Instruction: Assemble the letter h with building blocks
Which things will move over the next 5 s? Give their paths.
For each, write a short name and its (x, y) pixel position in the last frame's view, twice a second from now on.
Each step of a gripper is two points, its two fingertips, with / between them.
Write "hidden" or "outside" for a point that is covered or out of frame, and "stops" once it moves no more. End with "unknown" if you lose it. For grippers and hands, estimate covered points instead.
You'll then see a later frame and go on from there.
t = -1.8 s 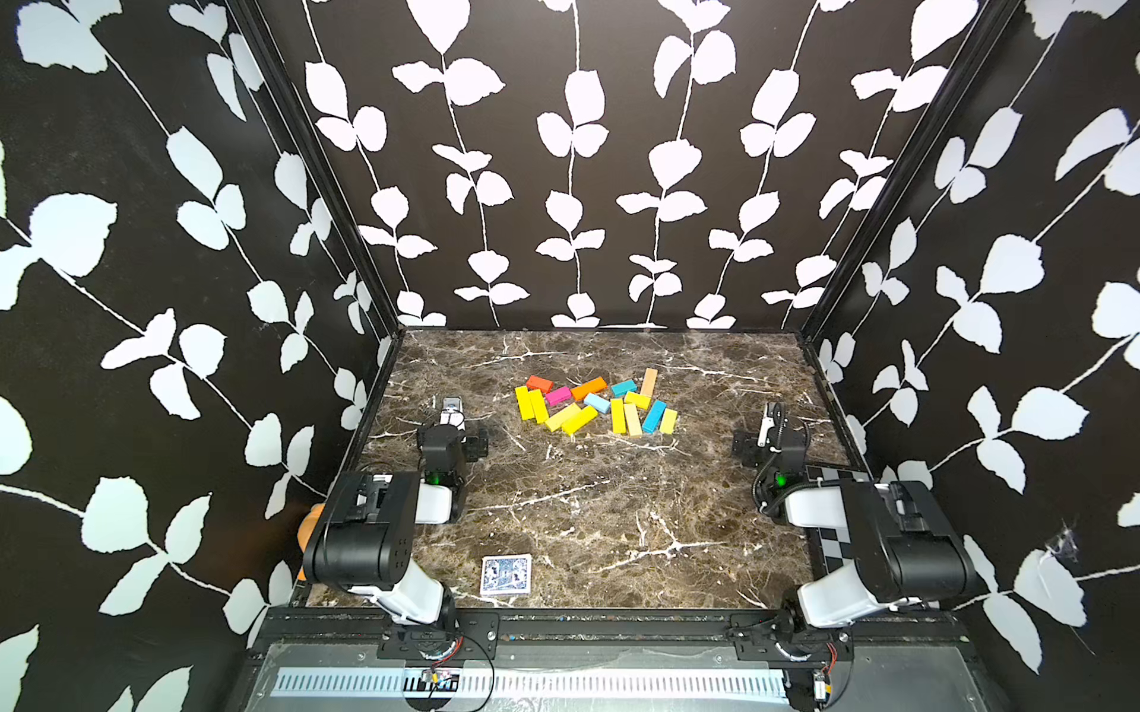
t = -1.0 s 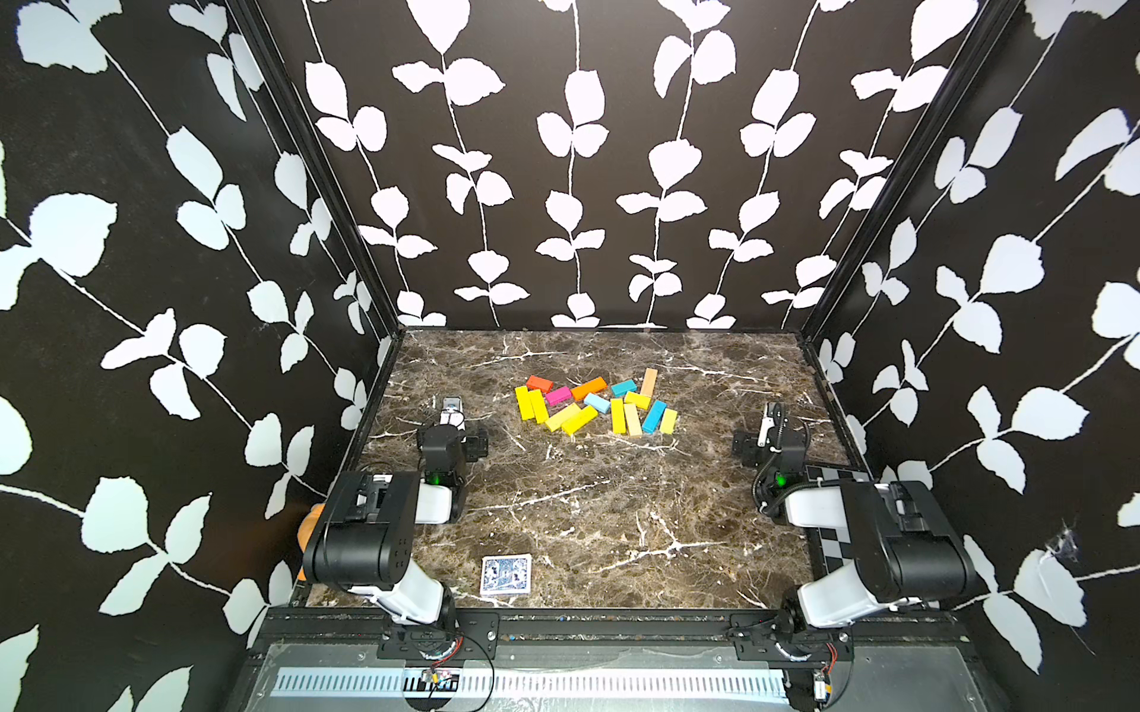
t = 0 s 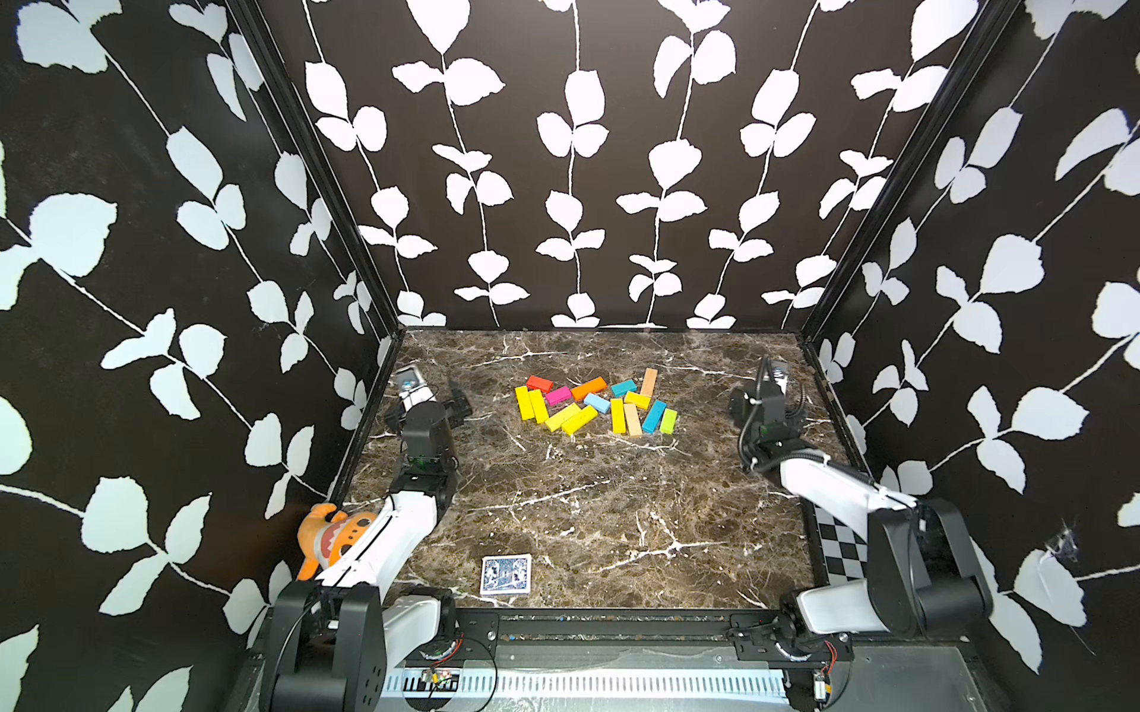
left gripper: (406, 397)/(454, 384) (440, 391)/(475, 383) (480, 394)/(506, 395) (523, 403)/(545, 414) (566, 413)/(584, 434) (567, 414)/(589, 431) (568, 416)/(591, 428) (571, 421)/(587, 427) (554, 439)/(570, 442) (536, 450)/(552, 451) (529, 451)/(545, 453)
right gripper: (736, 392)/(784, 390) (719, 406)/(758, 395) (700, 417)/(732, 406) (679, 428)/(706, 420) (657, 438)/(680, 434) (658, 440)/(681, 436) (660, 441)/(683, 438) stops

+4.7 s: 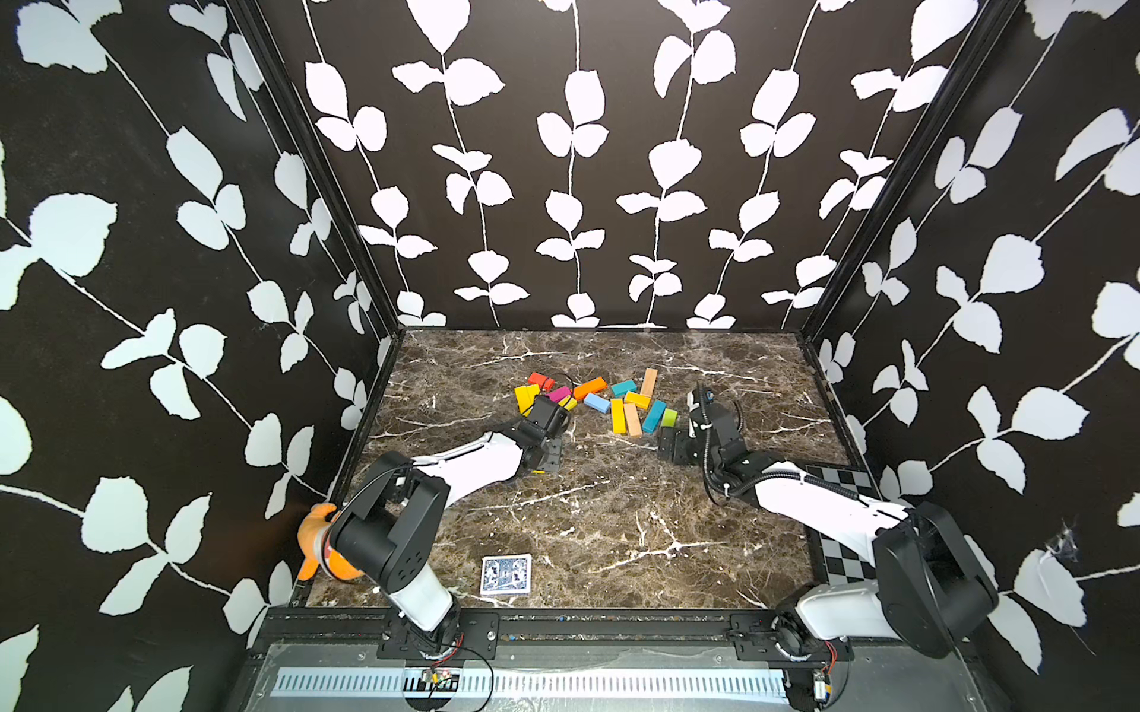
left gripper: (531, 450)/(547, 452) (527, 451)/(543, 453) (523, 452)/(539, 454) (519, 447)/(542, 450) (526, 395)/(551, 399) (538, 370)/(554, 381) (540, 368)/(541, 386) (541, 374)/(538, 388) (540, 370)/(537, 384) (535, 357)/(533, 370) (534, 401)/(532, 414)

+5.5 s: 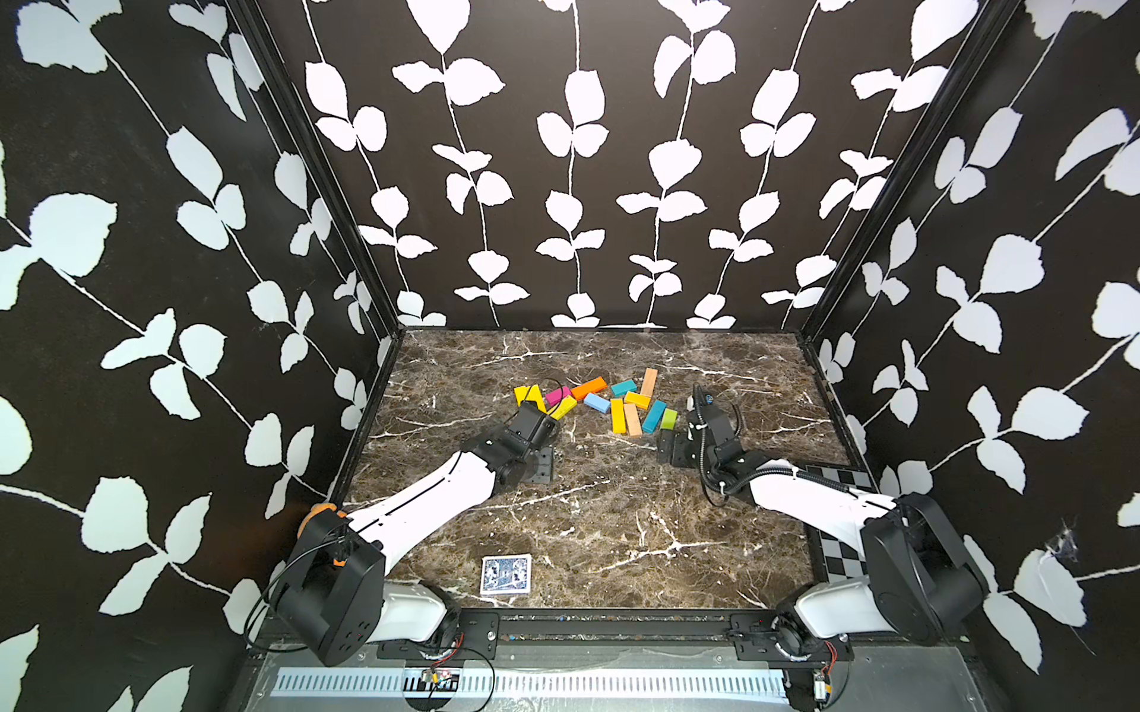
left gripper: (533, 459)/(531, 473) (530, 474)/(529, 488) (533, 475)/(532, 489) (534, 473)/(532, 487) (533, 472)/(531, 486) (533, 472)/(531, 486) (533, 472)/(531, 486) (535, 466)/(532, 485) (547, 442)/(543, 462) (554, 411)/(555, 429) (558, 377)/(566, 393)

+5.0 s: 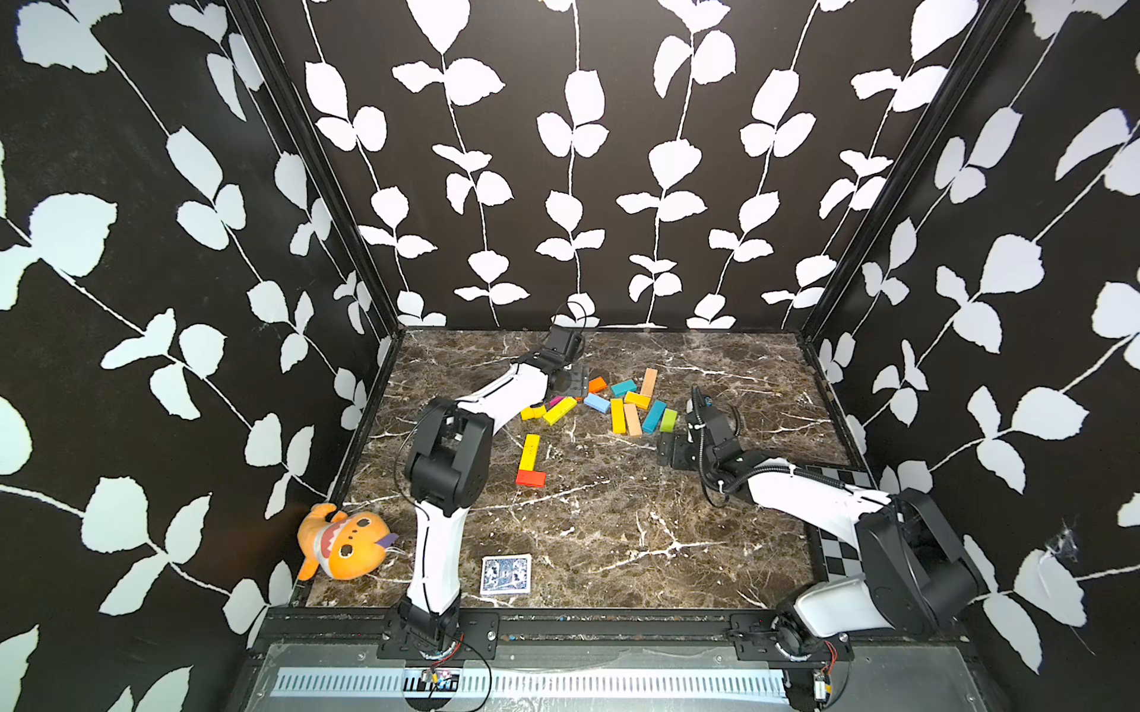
magenta block: hidden hidden hidden hidden hidden hidden hidden (559, 397) hidden (595, 506) (594, 503)
left gripper: (558, 377)/(566, 393) (556, 383)/(568, 399) (554, 386)/(568, 401) (554, 388)/(568, 401) (554, 388)/(568, 401) (554, 391)/(568, 402) (556, 392)/(570, 401) (554, 388)/(568, 395) (586, 418)/(600, 425) (590, 497)/(604, 506) (583, 478)/(608, 484)
right gripper: (666, 445)/(689, 441) (666, 445)/(689, 441) (666, 445)/(689, 441) (666, 445)/(689, 441) (666, 445)/(689, 441) (666, 445)/(689, 441) (666, 445)/(689, 441) (666, 445)/(689, 441) (666, 445)/(689, 441) (666, 445)/(689, 441) (647, 482)/(669, 464)

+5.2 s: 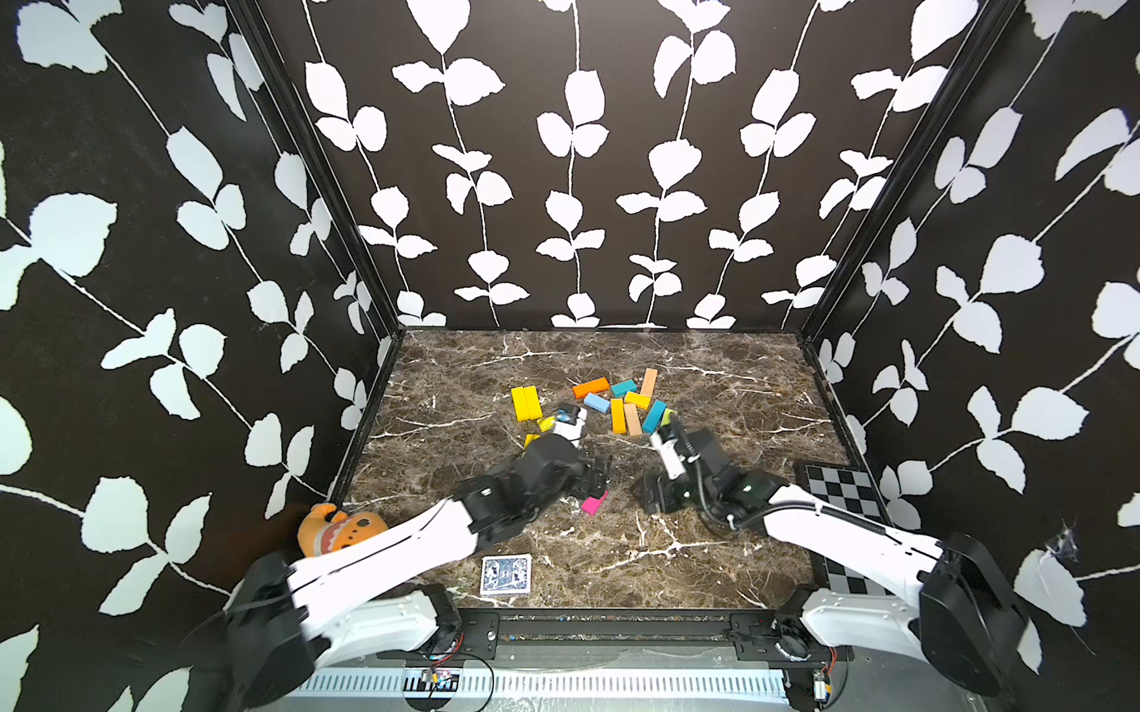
left gripper: (581, 470)/(609, 475) (549, 481)/(566, 490) (545, 486)/(563, 495) (537, 493)/(555, 501) (534, 498)/(552, 505) (530, 496)/(547, 501) (529, 488)/(542, 488) (531, 481)/(540, 477) stops
right gripper: (639, 497)/(661, 473) (590, 532)/(611, 502) (575, 523)/(600, 498) (566, 504)/(584, 487) (565, 491)/(574, 476) (565, 488)/(570, 473) (562, 487)/(566, 473) (558, 485)/(562, 471) stops

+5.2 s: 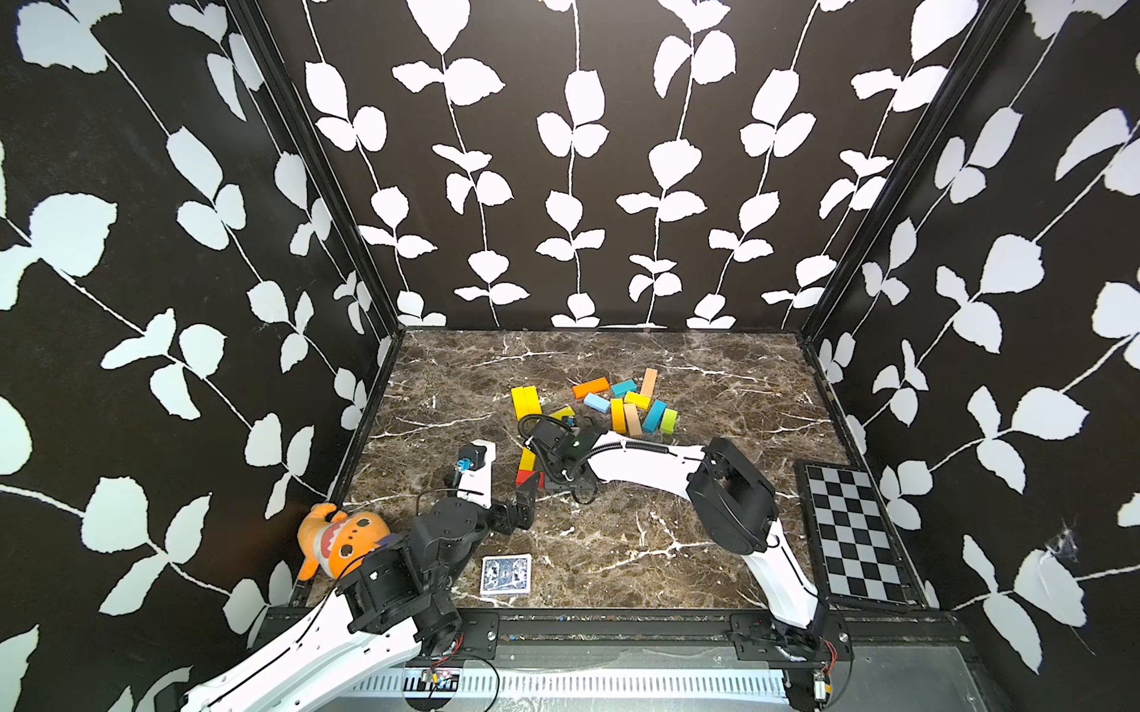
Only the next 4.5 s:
right gripper: (552, 486)/(556, 470) (552, 486)/(556, 470) (552, 486)/(556, 470) (559, 485)/(563, 468) (578, 480)/(580, 471) (580, 480)/(581, 473) (576, 482)/(578, 475) stops

